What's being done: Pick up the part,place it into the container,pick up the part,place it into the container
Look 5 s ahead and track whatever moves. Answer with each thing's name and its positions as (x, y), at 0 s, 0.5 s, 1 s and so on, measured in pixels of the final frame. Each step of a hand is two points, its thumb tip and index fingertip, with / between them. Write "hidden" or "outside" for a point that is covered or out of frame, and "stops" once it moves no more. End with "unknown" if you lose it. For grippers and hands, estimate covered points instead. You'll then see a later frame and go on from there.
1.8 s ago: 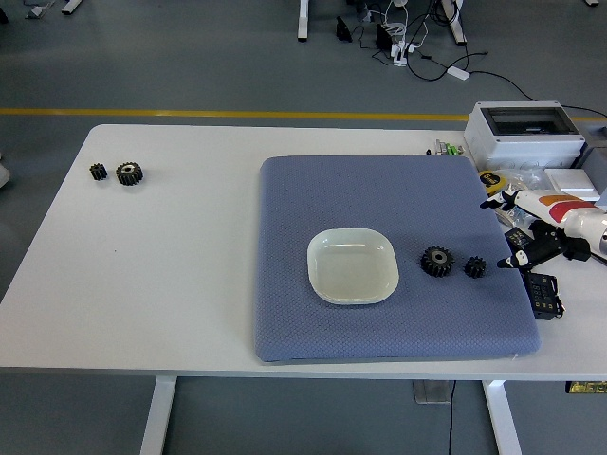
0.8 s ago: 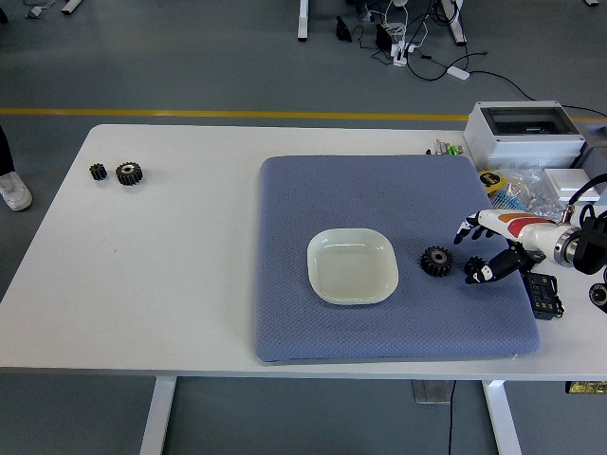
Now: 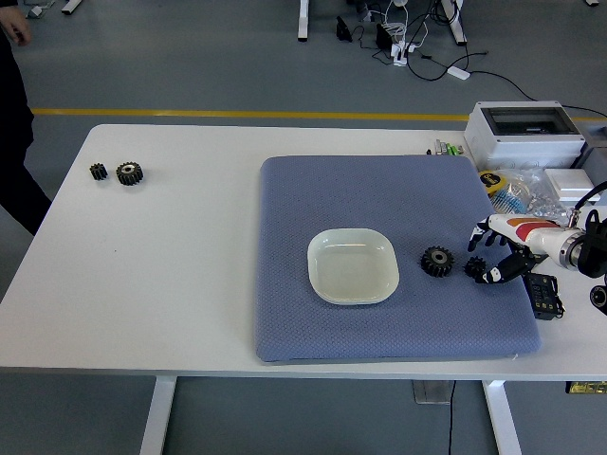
white and black robot hand: (476, 280)/(469, 250) (478, 279)/(472, 258) (479, 280)/(476, 260) (478, 277)/(478, 258) (483, 274)/(483, 258) (490, 276)/(485, 247) (480, 277)/(472, 237) (473, 274)/(468, 245) (473, 274)/(472, 256) (472, 278)/(471, 261) (470, 277)/(469, 263)
human hand on the left: outside outside (63, 96)/(63, 110) (100, 107)/(99, 118) (148, 108)/(148, 118) (170, 100)/(171, 110) (169, 102)/(170, 112) (163, 107)/(163, 118) (164, 80)/(170, 93) outside outside
human hand on the right: (16, 41)/(27, 43) (83, 51)/(91, 54) (162, 46)/(169, 47) (210, 38)/(217, 39) (257, 41)/(263, 43) (294, 49)/(300, 51) (298, 55)/(305, 57) (288, 56)/(294, 57) (282, 45)/(285, 47) (281, 41)/(285, 43) (282, 37)/(285, 40)

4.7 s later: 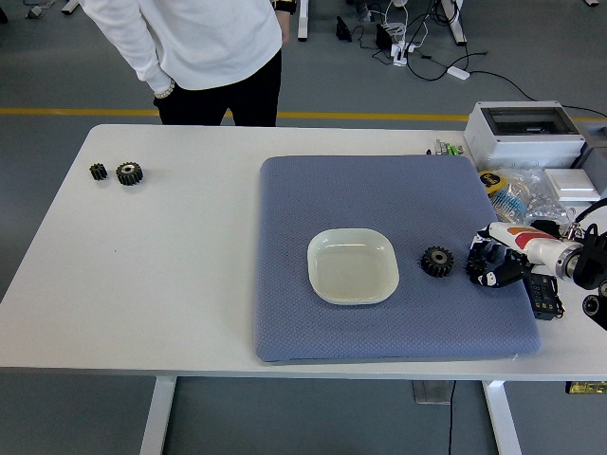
small black gear: (476, 267) (476, 267) (478, 263) (474, 249) (440, 234) (384, 252) (365, 257) (352, 267) (344, 273) stops
white and black robot hand: (470, 279)/(469, 263) (471, 276)/(469, 263) (472, 272)/(469, 260) (468, 258)/(465, 244) (435, 245)/(430, 229) (381, 264)/(374, 246) (362, 268)/(354, 249) (353, 272)/(340, 236) (358, 269)/(340, 212) (407, 257)/(394, 205) (433, 272)/(423, 226)
human hand on the left: outside outside outside outside outside (85, 126)/(78, 137) (93, 135)/(72, 157) stops
human hand on the right: (283, 42)/(286, 44) (282, 36)/(285, 39) outside outside outside (256, 46)/(263, 53) (256, 86)/(260, 91) (258, 88)/(262, 93) (271, 83)/(274, 91) outside outside

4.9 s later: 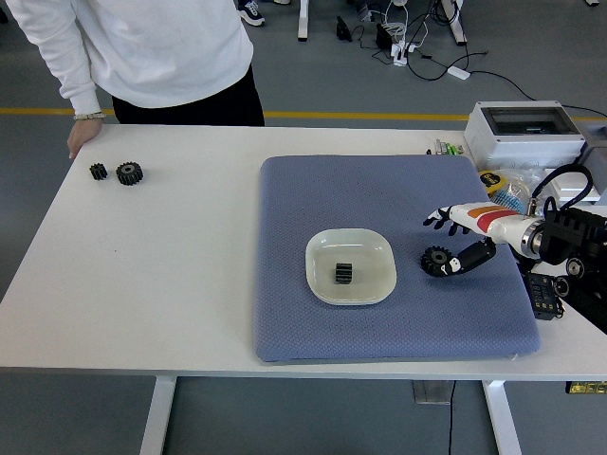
large black gear: (437, 262) (437, 262) (438, 263) (442, 264) (441, 261) (428, 238) (375, 236) (351, 245) (356, 250) (358, 259) (358, 261)
white and black robot hand: (434, 271)/(424, 224) (429, 278)/(421, 236) (431, 283)/(428, 251) (434, 281)/(431, 256) (432, 278)/(430, 254) (420, 255)/(415, 230) (370, 256)/(361, 225) (349, 264)/(337, 236) (355, 267)/(342, 236) (360, 264)/(342, 217) (377, 228)/(366, 178)
human hand on the left: (93, 135)/(72, 157) (93, 135)/(72, 157) (93, 135)/(72, 157) (93, 135)/(72, 157) (93, 135)/(72, 157) (91, 135)/(72, 157) (78, 116)/(68, 129) (51, 58)/(44, 67) (17, 48)/(10, 55) outside outside
human hand on the right: outside outside outside outside outside (234, 39)/(238, 44) (251, 51)/(258, 54) (209, 48)/(215, 52) (162, 46)/(169, 50) (148, 41)/(153, 46) (101, 68)/(96, 74)

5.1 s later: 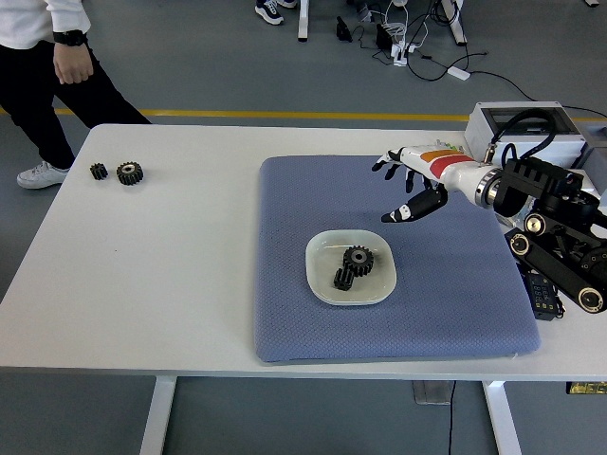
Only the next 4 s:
white and black robot hand: (381, 219)/(372, 170) (488, 168)/(495, 144) (566, 145)/(575, 130) outside outside outside outside outside outside

